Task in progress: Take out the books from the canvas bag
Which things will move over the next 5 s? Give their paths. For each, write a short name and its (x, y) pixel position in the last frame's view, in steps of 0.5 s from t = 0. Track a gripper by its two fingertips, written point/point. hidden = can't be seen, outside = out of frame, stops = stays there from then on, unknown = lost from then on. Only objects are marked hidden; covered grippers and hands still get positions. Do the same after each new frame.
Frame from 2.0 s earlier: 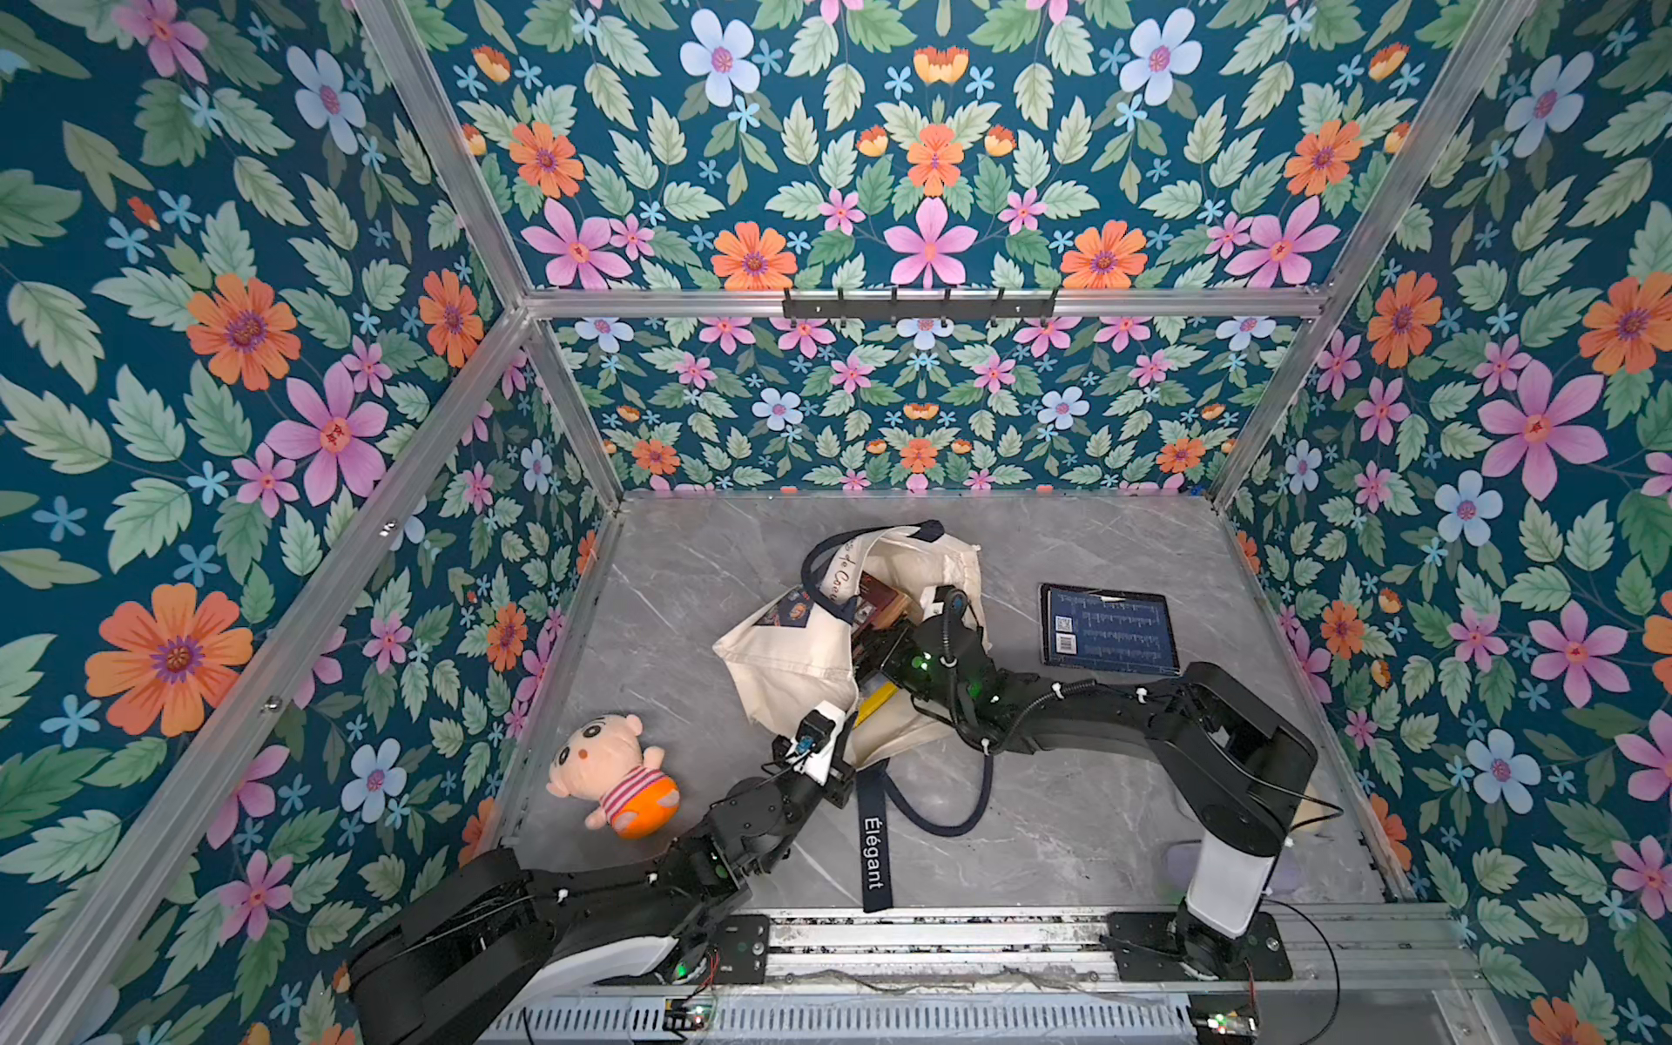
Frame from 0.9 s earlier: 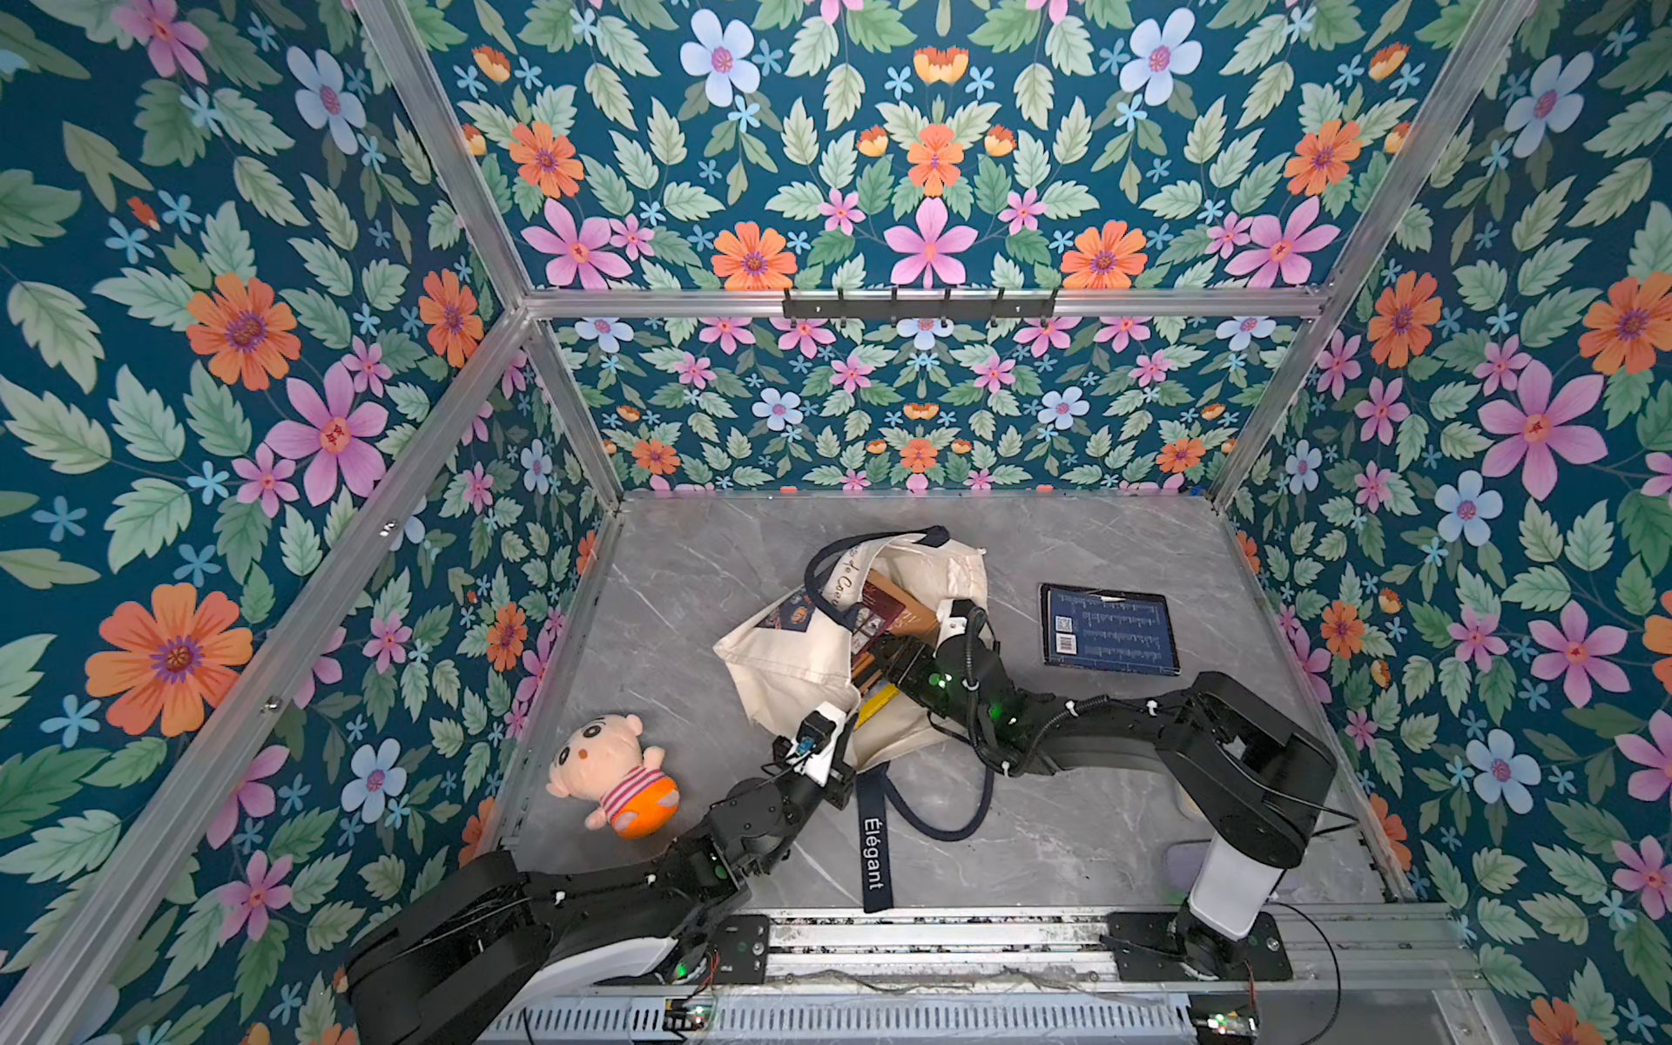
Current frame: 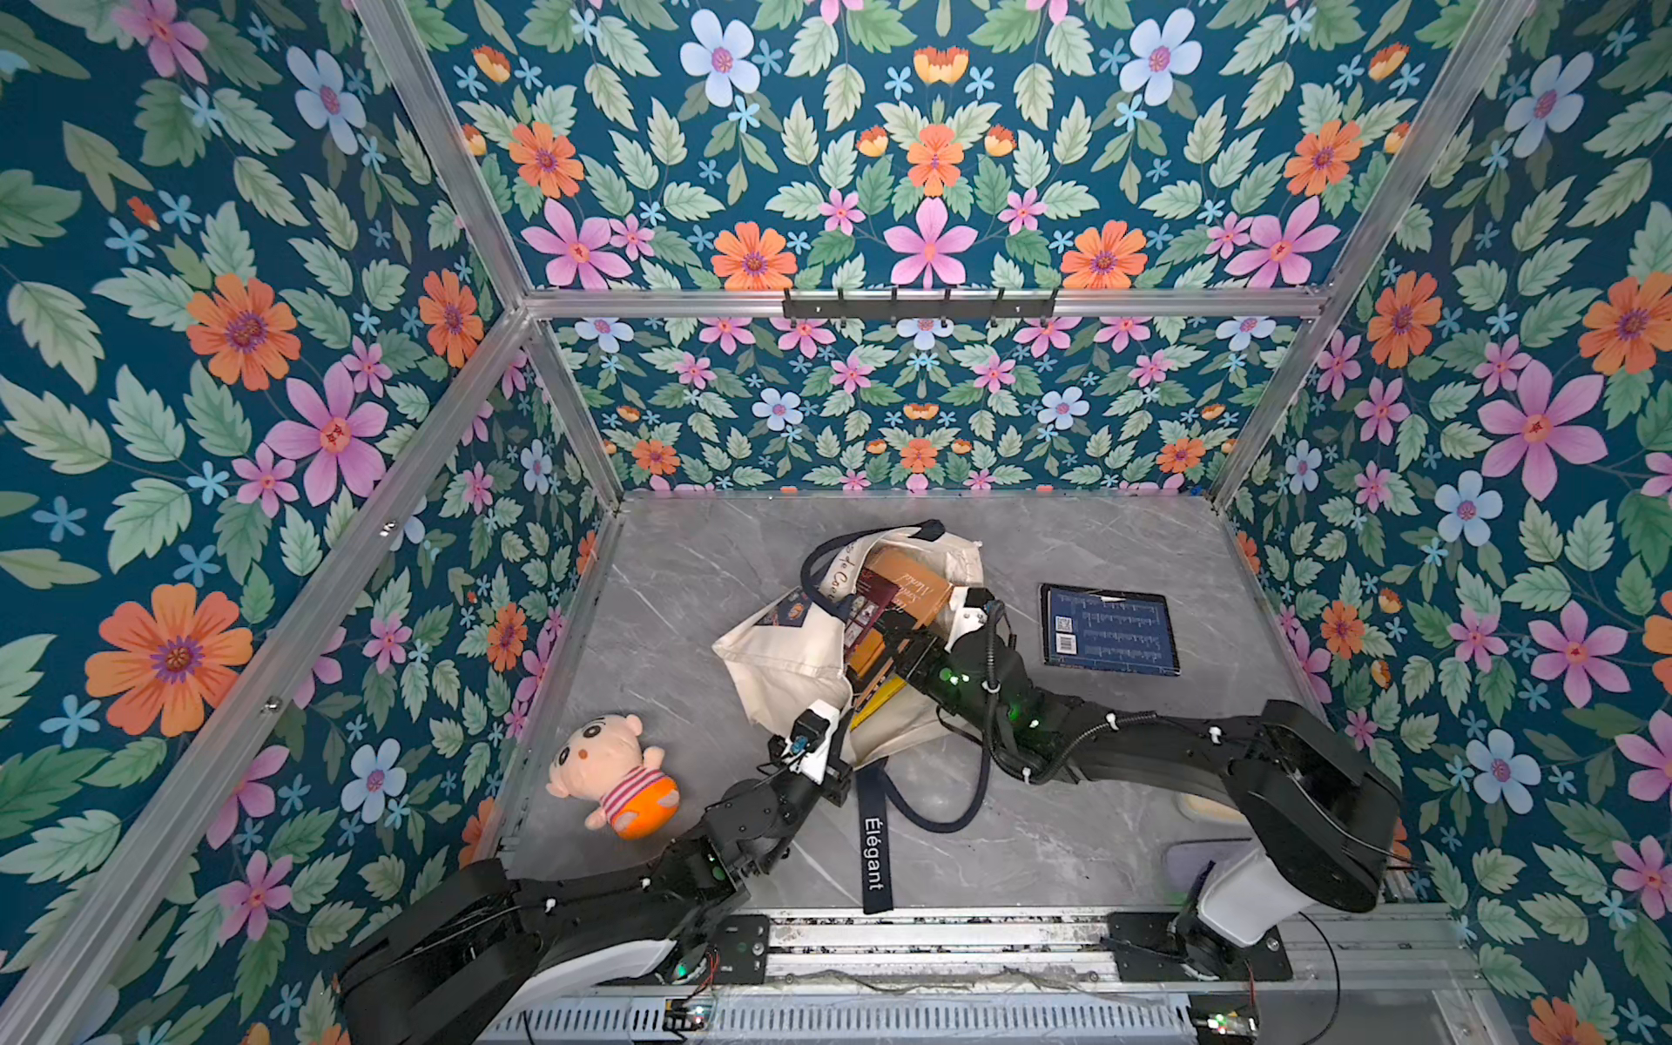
orange and black book: (886, 614) (912, 624) (966, 617) (1118, 643) (1144, 698) (1129, 708) (1121, 702) stops
robot's right gripper: (887, 634)/(891, 637) (916, 633)/(921, 636) (979, 626)/(983, 627) (1115, 667)/(1119, 671) (1136, 716)/(1140, 722) (1128, 731)/(1130, 738) (1126, 728)/(1127, 736) (1118, 712)/(1120, 725) (1128, 688)/(1140, 750) (1046, 642)/(1076, 681) (905, 639)/(939, 657)

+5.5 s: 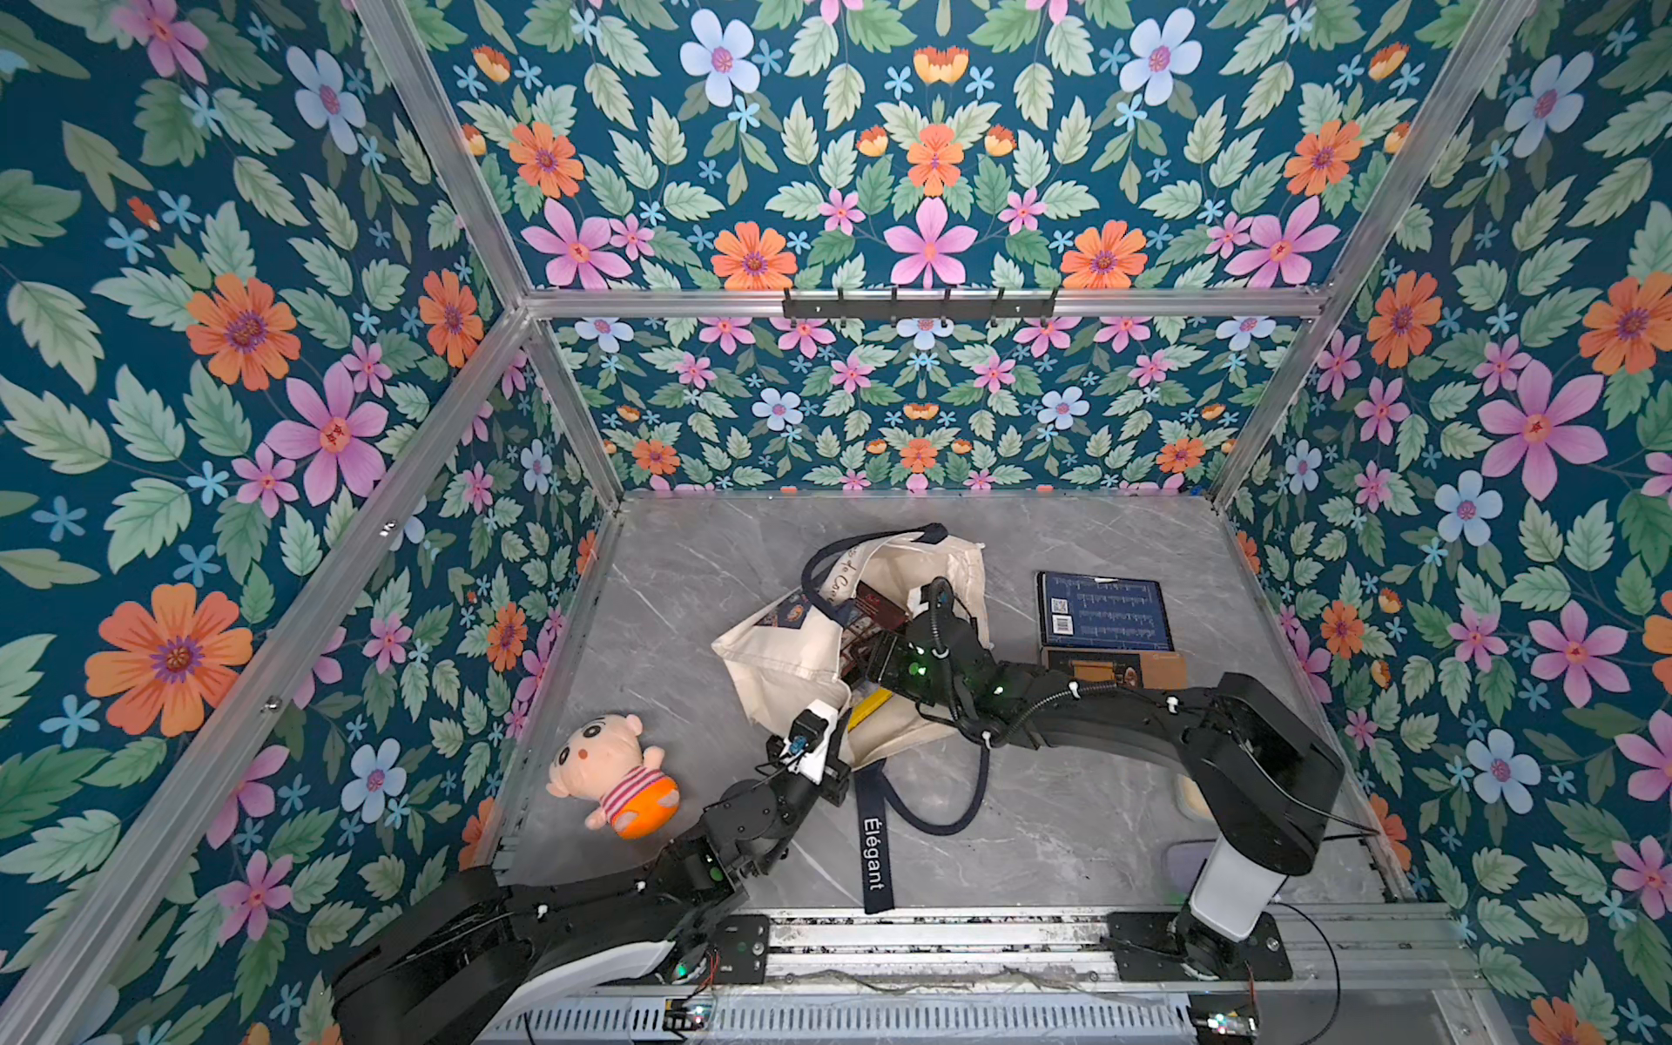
robot's right gripper: (853, 647)/(878, 658) (848, 642)/(864, 651) (849, 636)/(861, 643) (849, 632)/(864, 639) (857, 642)/(873, 650) (856, 634)/(869, 642) (864, 629)/(865, 630) (893, 642)/(902, 649) (875, 660)/(891, 670) (856, 664)/(868, 672) (882, 670)/(895, 678)

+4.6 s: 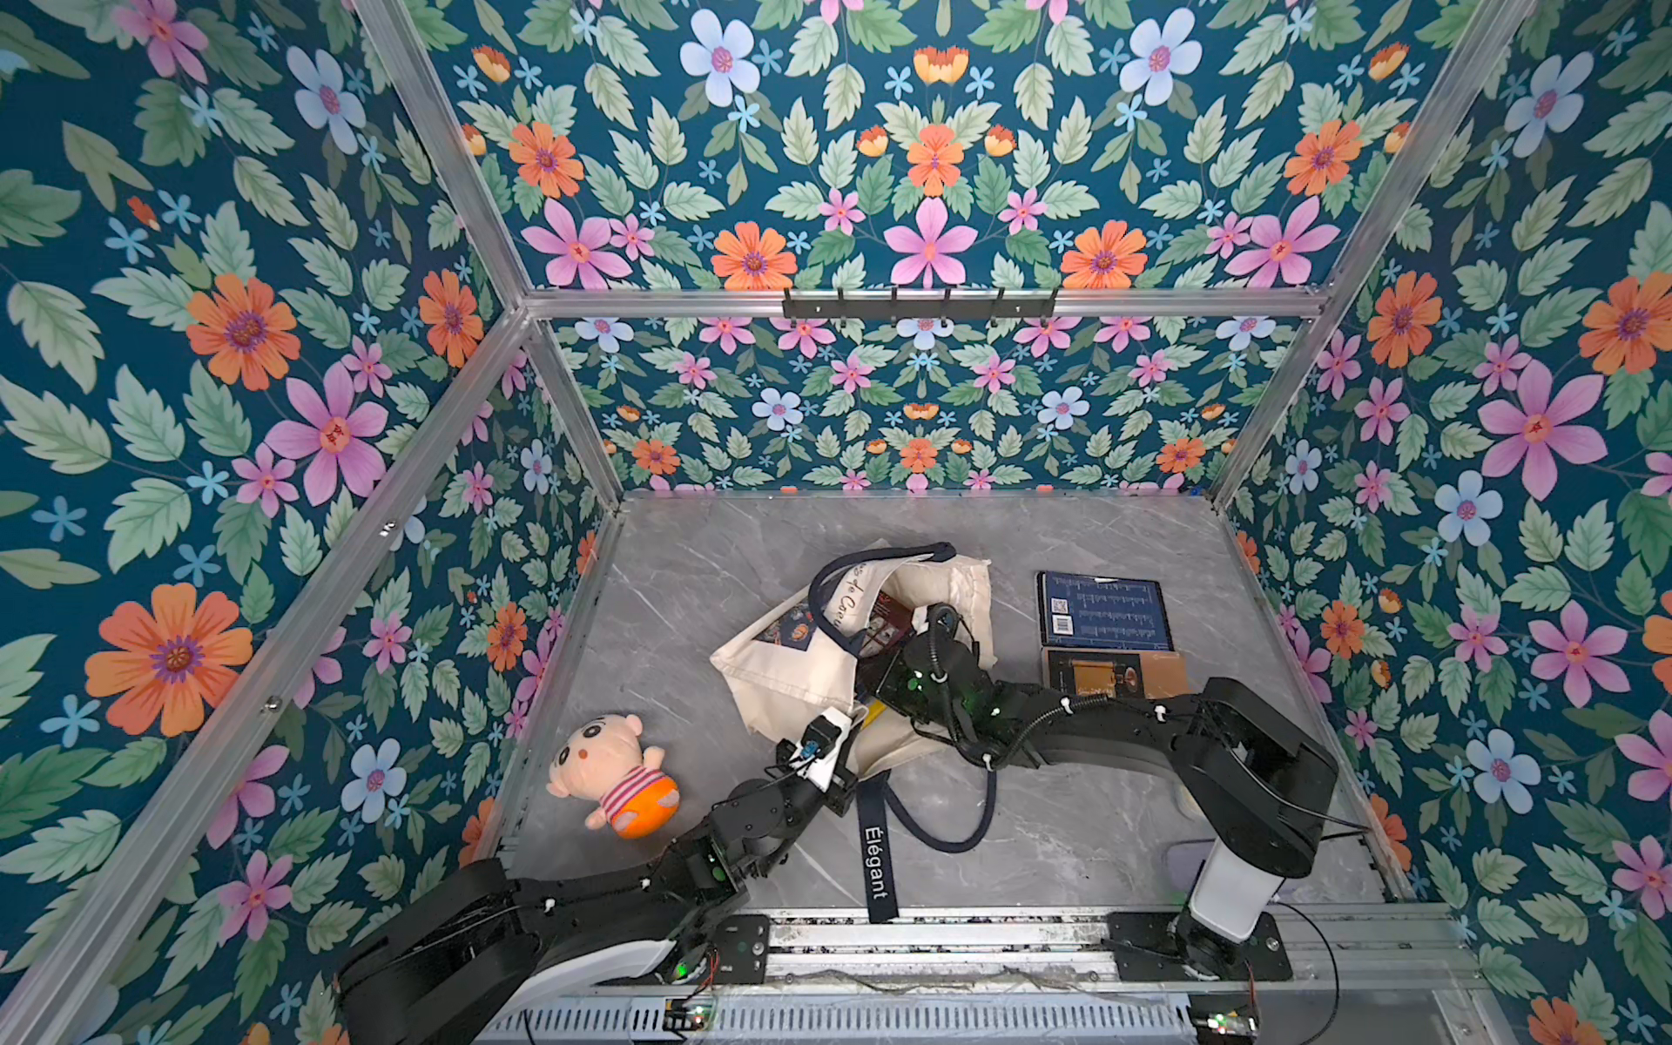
dark blue book: hidden (875, 653) (877, 651) (888, 657) (894, 661) (922, 661) (988, 671) (1064, 683) (1139, 695) (1127, 694) (1116, 692)
robot's right gripper: (859, 663)/(871, 670) (880, 672)/(892, 680) (870, 669)/(876, 674) (901, 669)/(904, 671) (883, 668)/(901, 681) (920, 667)/(923, 670) (1018, 660)/(1020, 662) (1136, 692)/(1138, 696) (1129, 705)/(1131, 710) (1117, 703)/(1118, 708) (1102, 690)/(1107, 723)

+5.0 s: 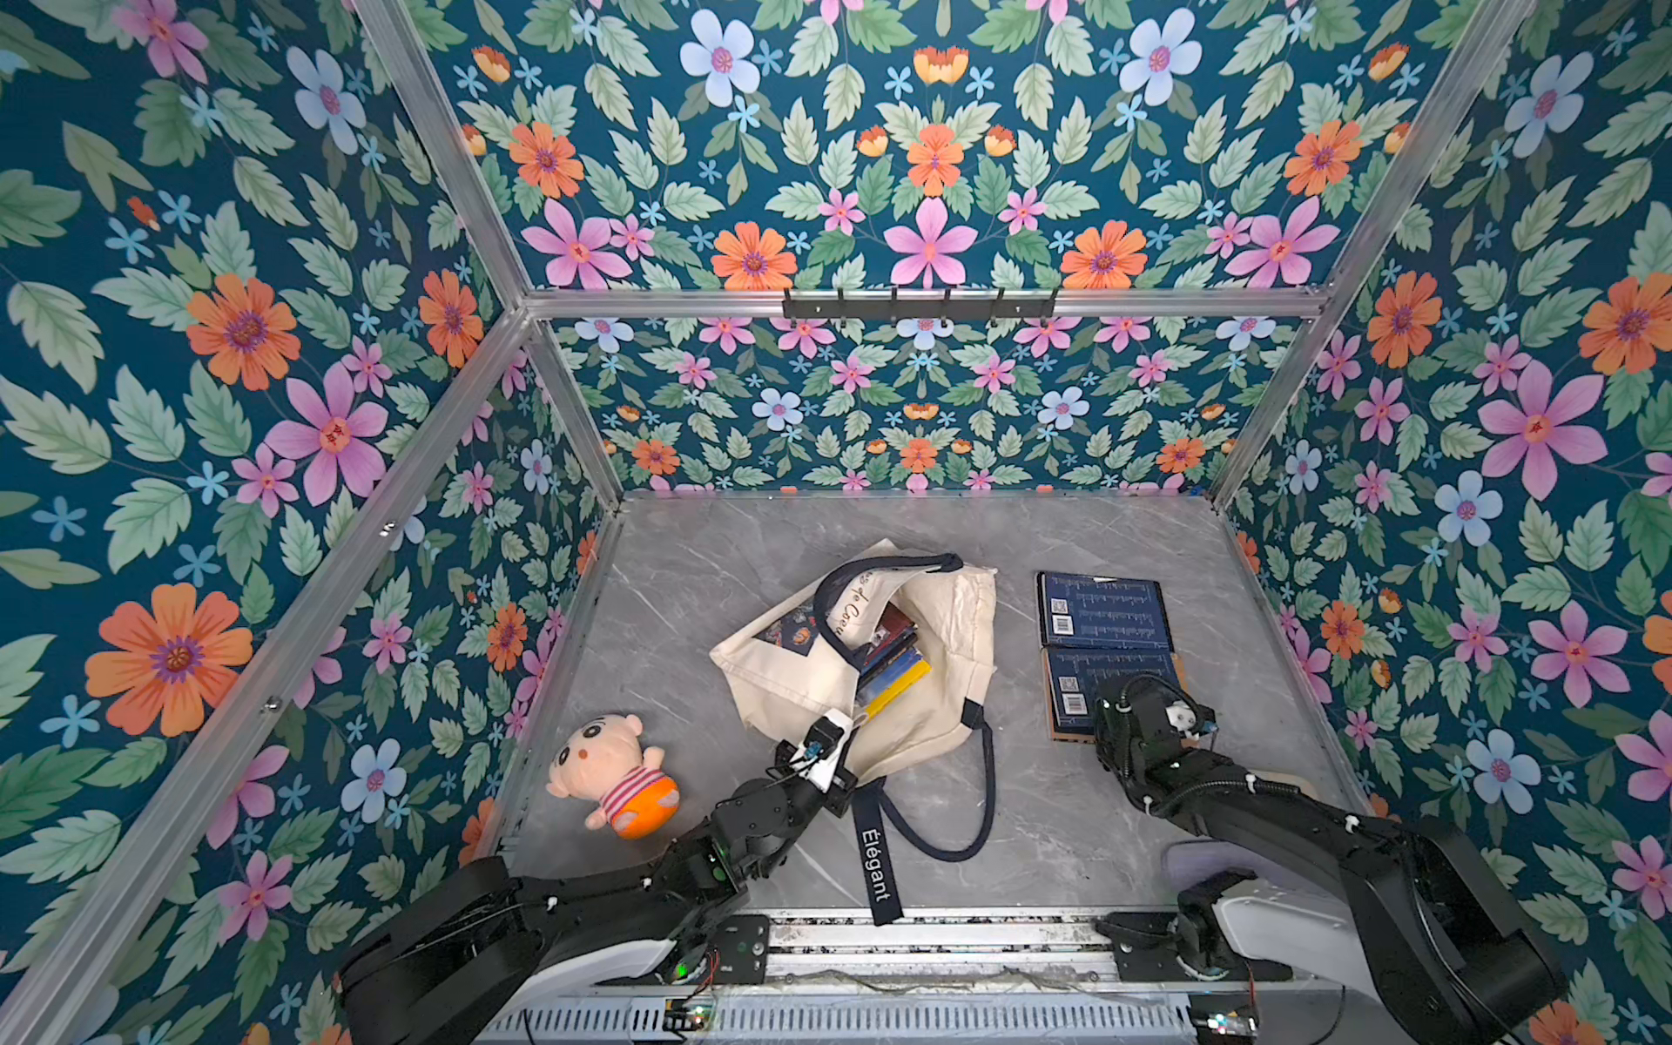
red book with picture grid: (867, 645) (867, 645) (870, 648) (873, 649) (875, 651) (883, 658) stops
robot's right gripper: (1102, 690)/(1107, 723) (1115, 669)/(1124, 729) (1007, 647)/(1038, 677) (887, 664)/(919, 681) (864, 670)/(890, 687) (873, 655)/(880, 661) (910, 664)/(918, 670) (908, 668)/(924, 680) (899, 673)/(912, 684) (892, 660)/(896, 663) (868, 649)/(878, 658)

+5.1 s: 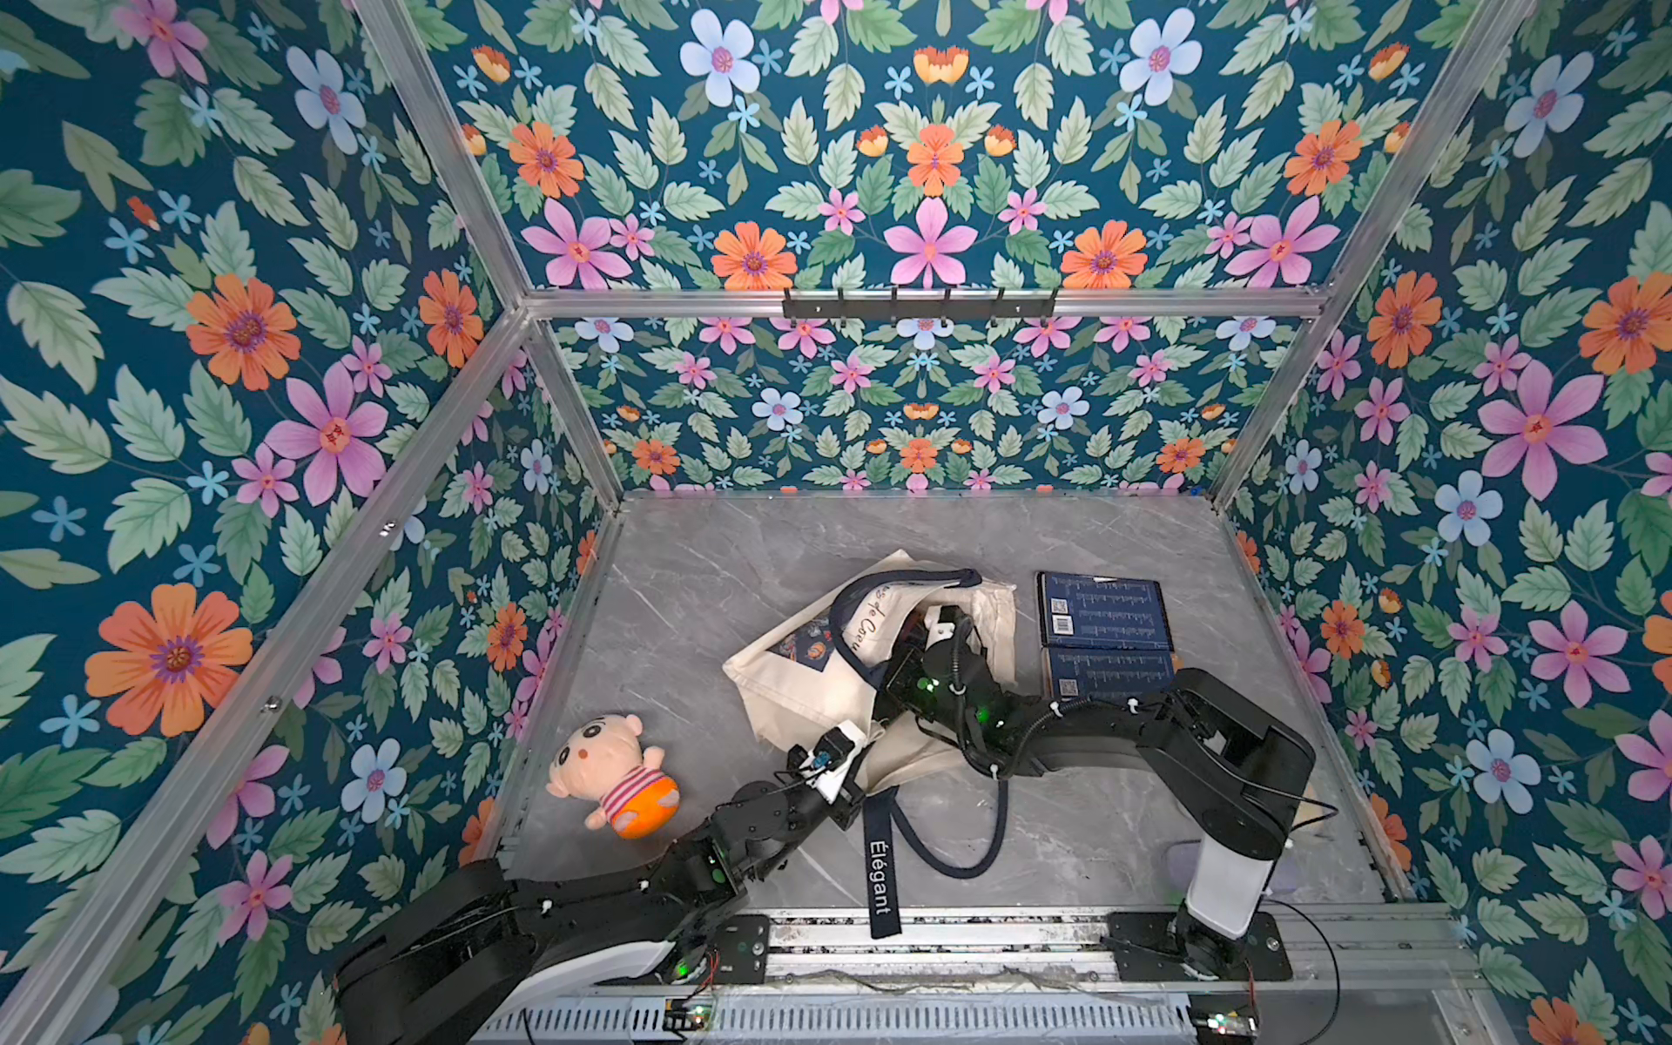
red book with picture grid: (891, 666) (901, 656) (961, 646) (1062, 649) (1124, 667) (1133, 684) (1127, 694) (1120, 697) stops
robot's left gripper: (874, 734)/(875, 735) (862, 723)/(863, 724) (838, 710)/(840, 711) (817, 701)/(819, 702) (814, 698)/(816, 699) (817, 701)/(819, 701) stops
robot's right gripper: (866, 651)/(875, 659) (897, 652)/(899, 653) (971, 650)/(972, 651) (1073, 659)/(1075, 660) (1137, 683)/(1139, 686) (1132, 698)/(1134, 701) (1127, 707)/(1128, 710) (1117, 711)/(1119, 720) (1117, 711)/(1121, 738) (1121, 701)/(1127, 752) (1091, 647)/(1115, 703)

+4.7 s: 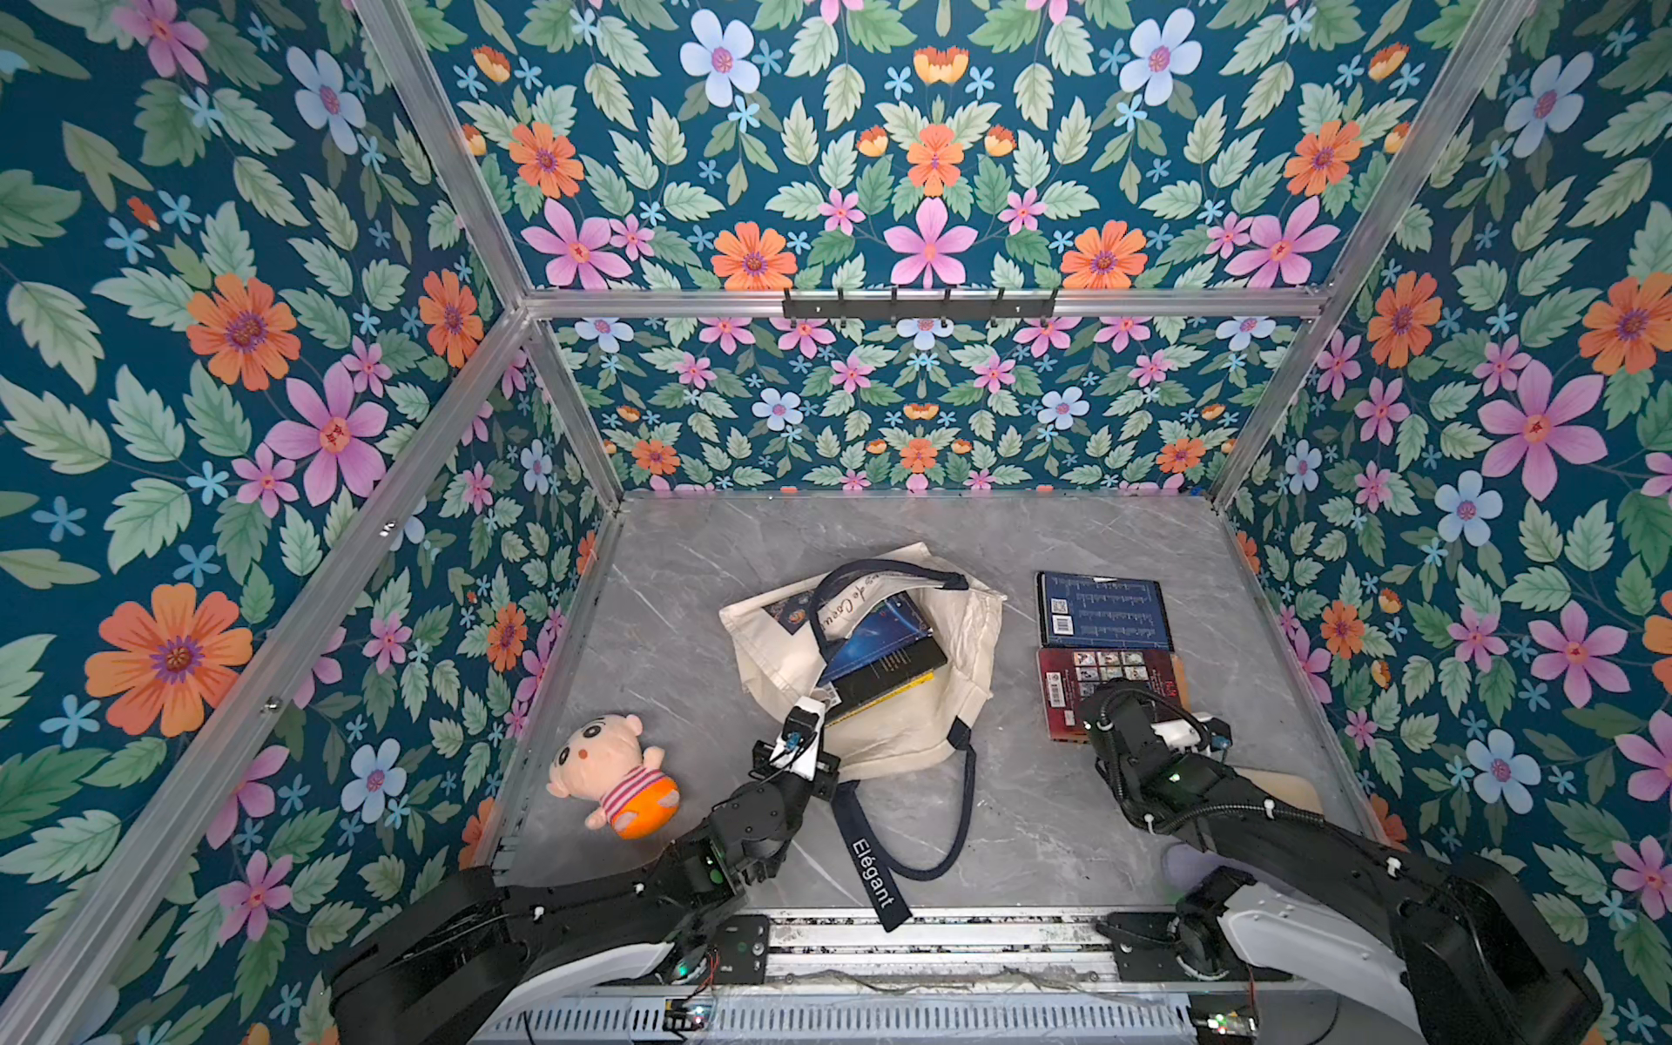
robot's right gripper: (1116, 683)/(1127, 746) (1052, 639)/(1087, 683) (955, 650)/(1001, 674) (903, 670)/(943, 688) (895, 672)/(930, 687) (880, 683)/(917, 696) (865, 695)/(895, 712) (863, 680)/(880, 689) (863, 655)/(877, 663) (875, 657)/(879, 660) (893, 666)/(904, 673)

